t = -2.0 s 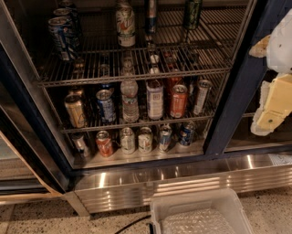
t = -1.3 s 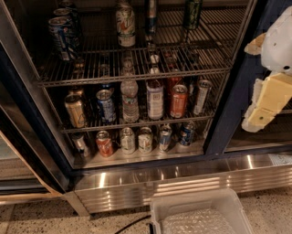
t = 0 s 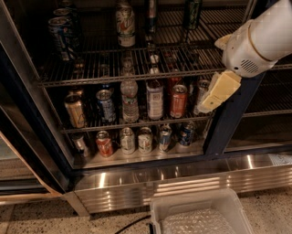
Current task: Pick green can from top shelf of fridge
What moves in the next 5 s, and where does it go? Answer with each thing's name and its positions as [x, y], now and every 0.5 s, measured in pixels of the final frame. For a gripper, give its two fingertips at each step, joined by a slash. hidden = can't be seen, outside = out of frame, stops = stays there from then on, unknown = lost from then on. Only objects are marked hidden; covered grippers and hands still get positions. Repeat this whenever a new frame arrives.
robot gripper: [200, 109]/[216, 43] [186, 107]/[209, 48] [171, 99]/[203, 51] [163, 89]/[199, 50] [157, 78]/[196, 45] [154, 73]/[197, 41] [150, 67]/[197, 37] [152, 52]/[201, 32] [155, 39]/[203, 29] [152, 39]/[202, 29] [148, 33]/[199, 25]

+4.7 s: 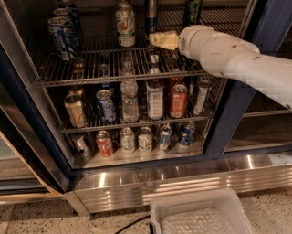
robot gripper: [151, 38]/[201, 28] [147, 30]/[198, 23] [143, 25]/[195, 19] [141, 22]/[193, 16] [142, 21]/[193, 15] [152, 19]/[201, 13] [157, 19]/[207, 14] [159, 19]/[209, 15] [162, 18]/[213, 13] [164, 16]/[215, 12] [165, 16]/[216, 11]

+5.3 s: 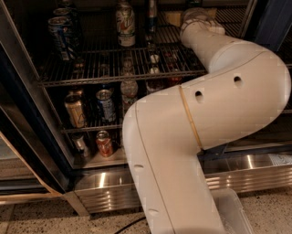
green can: [193, 12] [193, 12] [193, 12] [191, 12] [190, 11] [189, 10] [188, 8] hidden hidden hidden hidden
robot gripper: [165, 15]/[216, 11] [167, 14]/[215, 9] [173, 12]/[208, 9] [178, 12]/[203, 9] [180, 12]/[202, 9] [179, 11]/[201, 9] [177, 9]/[200, 7] [180, 5]/[202, 3] [182, 2]/[205, 0] stops

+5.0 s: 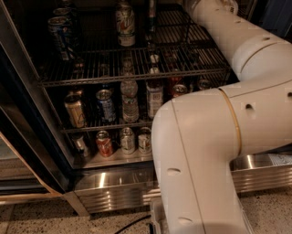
green can: hidden hidden [189, 5] [192, 6] [187, 8] [183, 10] [183, 14] [193, 18] [193, 21] [190, 25] [186, 29]
robot gripper: [181, 0]/[204, 0] [180, 1]/[202, 0] [180, 2]/[201, 0] [181, 5]/[201, 0] [176, 6]/[196, 0] [170, 8]/[191, 1] [168, 13]/[190, 3] [177, 19]/[197, 7] [176, 23]/[197, 10] [174, 31]/[194, 16] [169, 36]/[188, 21]

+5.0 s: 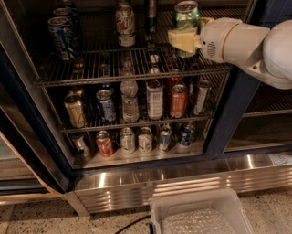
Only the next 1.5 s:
green can: [186, 29] [183, 33] [181, 45] [179, 53]
robot gripper: [169, 36]/[188, 21] [165, 42]/[185, 23] [162, 54]/[181, 33] [159, 64]/[178, 42]

